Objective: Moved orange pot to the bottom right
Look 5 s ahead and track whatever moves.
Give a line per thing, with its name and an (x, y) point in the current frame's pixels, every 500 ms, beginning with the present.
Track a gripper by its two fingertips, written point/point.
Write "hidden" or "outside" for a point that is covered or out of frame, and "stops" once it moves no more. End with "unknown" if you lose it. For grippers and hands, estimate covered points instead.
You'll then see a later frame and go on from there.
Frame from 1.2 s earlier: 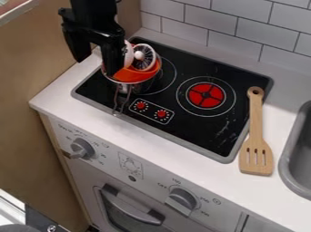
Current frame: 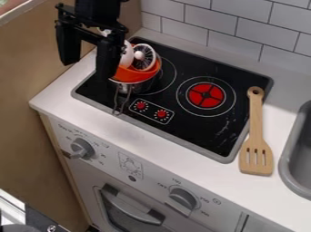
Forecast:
orange pot with grey handle: (129, 59) (129, 59) (129, 59) (129, 59) (129, 59) (129, 60) (126, 62) (123, 64) (121, 65) (117, 63) (114, 61)
steel saucepan: (130, 76) (130, 76) (130, 76) (130, 76) (130, 76) (130, 76) (128, 77) (127, 79) stops
white egg: (121, 53) (121, 53) (121, 53) (121, 53) (121, 53) (120, 54) (119, 56) (117, 58) (115, 58) (110, 56) (107, 53)
toy mushroom: (142, 57) (142, 57) (142, 57) (142, 57) hidden hidden hidden hidden hidden (131, 56) (130, 53)
black robot gripper: (69, 63)/(104, 79) (81, 53)/(110, 71) (111, 50)/(135, 66) (126, 54)/(147, 69) (131, 62)/(151, 77) (136, 70)/(153, 85) (136, 72)/(149, 83) (137, 75)/(144, 81) (136, 73)/(142, 78) (135, 63)/(140, 68) (136, 54)/(141, 58)

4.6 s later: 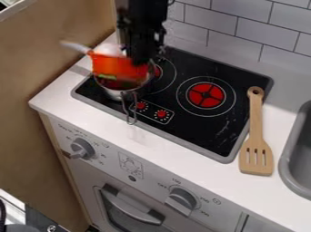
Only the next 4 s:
orange pot with grey handle: (116, 63) (113, 61) (132, 54) (174, 81) (192, 111) (200, 131) stops
white egg: (108, 55) (106, 52) (127, 43) (169, 71) (188, 108) (197, 135) stops
toy mushroom: (131, 56) (130, 53) (150, 43) (184, 64) (204, 95) (216, 118) stops
black robot gripper: (136, 60)/(140, 65) (136, 52)/(141, 57) (164, 42)/(169, 46) (205, 58)/(210, 60) (222, 75)/(229, 77) (226, 83)/(237, 86) (211, 73)/(229, 77) (168, 73)/(207, 84) (146, 70)/(187, 82)

